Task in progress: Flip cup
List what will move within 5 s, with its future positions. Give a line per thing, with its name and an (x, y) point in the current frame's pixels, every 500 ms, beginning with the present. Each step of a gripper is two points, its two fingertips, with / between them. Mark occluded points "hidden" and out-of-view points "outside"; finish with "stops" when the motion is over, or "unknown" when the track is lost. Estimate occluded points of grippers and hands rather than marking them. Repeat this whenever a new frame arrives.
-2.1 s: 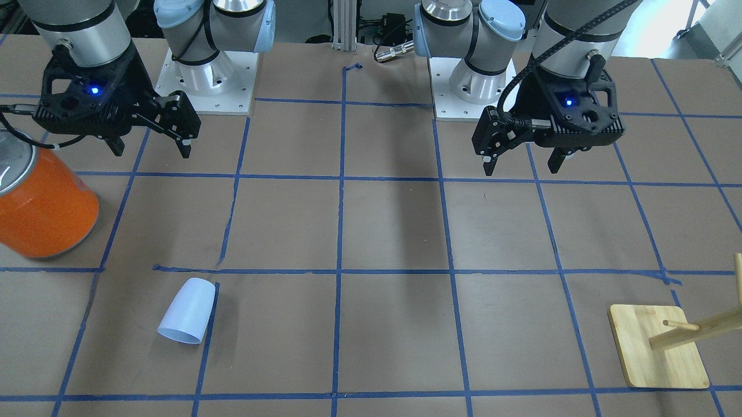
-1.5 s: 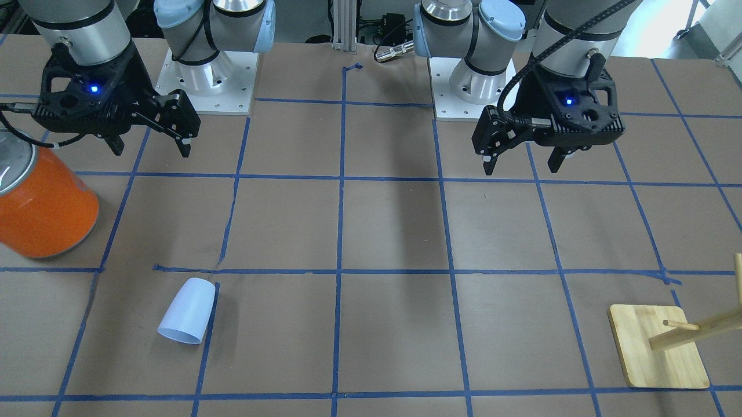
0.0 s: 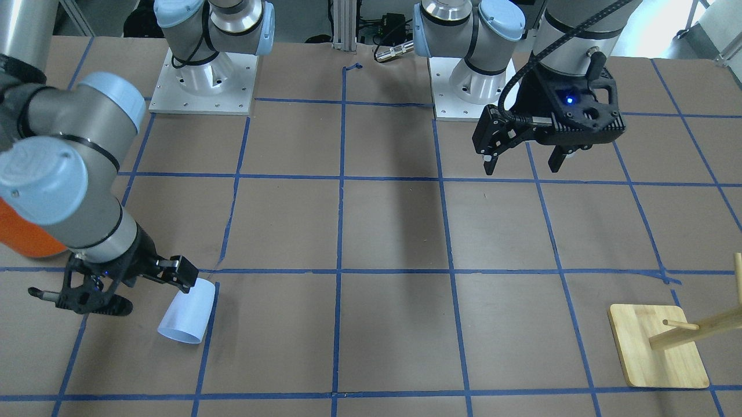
light blue cup: (188, 312) (187, 311) (187, 311) (209, 311) (254, 312) (297, 308) (339, 300) (378, 293) (384, 292) (389, 290) (391, 288)
robot's right gripper: (184, 284)/(133, 279) (204, 318)/(160, 310) (207, 319)/(170, 312) (224, 317)/(186, 314) (276, 296)/(238, 312) (309, 274)/(288, 308) (333, 277)/(336, 312) (381, 277)/(393, 308) (384, 272)/(397, 307) (371, 266)/(381, 304) (309, 241)/(288, 279)

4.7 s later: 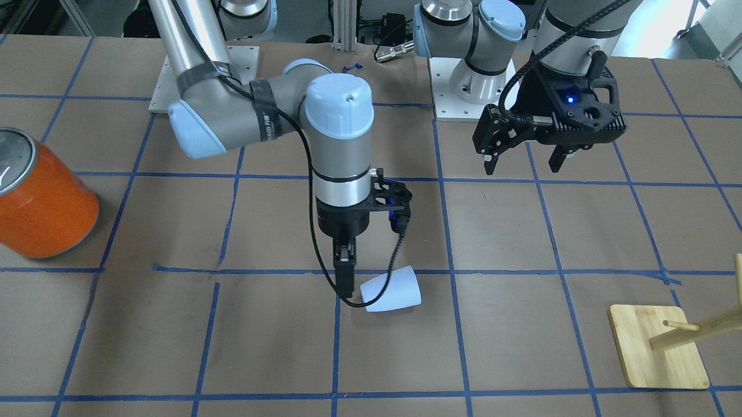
robot's left gripper: (549, 169)/(490, 172) (549, 168)/(490, 171) (541, 170)/(483, 171) (511, 192)/(457, 186) (485, 221)/(441, 211) (462, 241)/(428, 231) (444, 254)/(419, 238) (436, 266)/(414, 248) (431, 275)/(411, 260) (421, 278)/(404, 264) (413, 280)/(398, 267)
robot's right gripper: (346, 255)/(346, 294) (276, 239)/(239, 274) (214, 195)/(155, 220) (203, 153)/(140, 169) (206, 145)/(146, 144) (197, 157)/(134, 151) (203, 160)/(139, 157) (206, 173)/(142, 175) stops

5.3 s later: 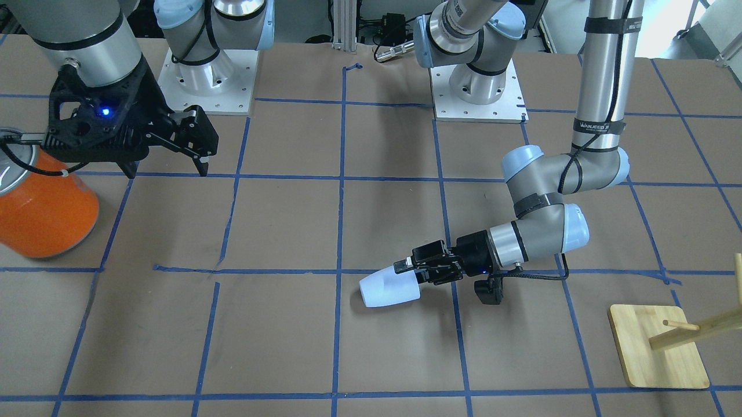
light blue cup: (390, 285) (389, 288) (387, 291) (414, 301) (448, 312) (483, 320) (521, 320) (545, 320) (540, 319) stops
robot's left gripper: (408, 280)/(395, 268) (393, 280)/(386, 272) (390, 283)/(389, 282) (403, 304)/(402, 303) (438, 316)/(436, 317) (493, 302)/(490, 303) (535, 308)/(532, 307) (532, 312)/(530, 311) (530, 312)/(525, 310) (550, 317)/(509, 299) (545, 280)/(494, 271)

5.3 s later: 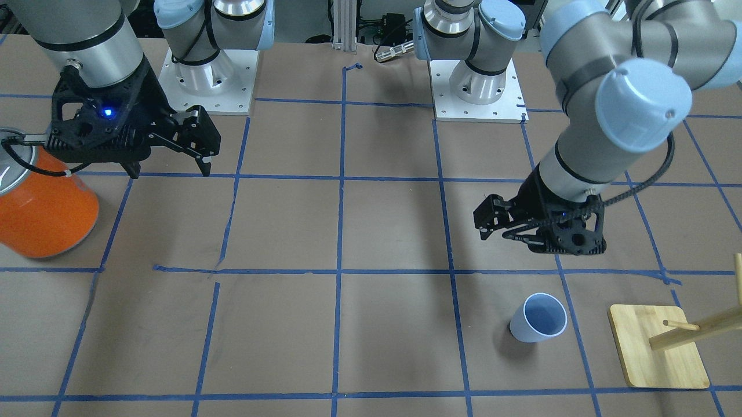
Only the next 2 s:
robot's left gripper: (536, 238)/(485, 236) (523, 144)/(468, 146) (531, 129)/(476, 132) (537, 148)/(480, 150) (536, 148)/(479, 150)

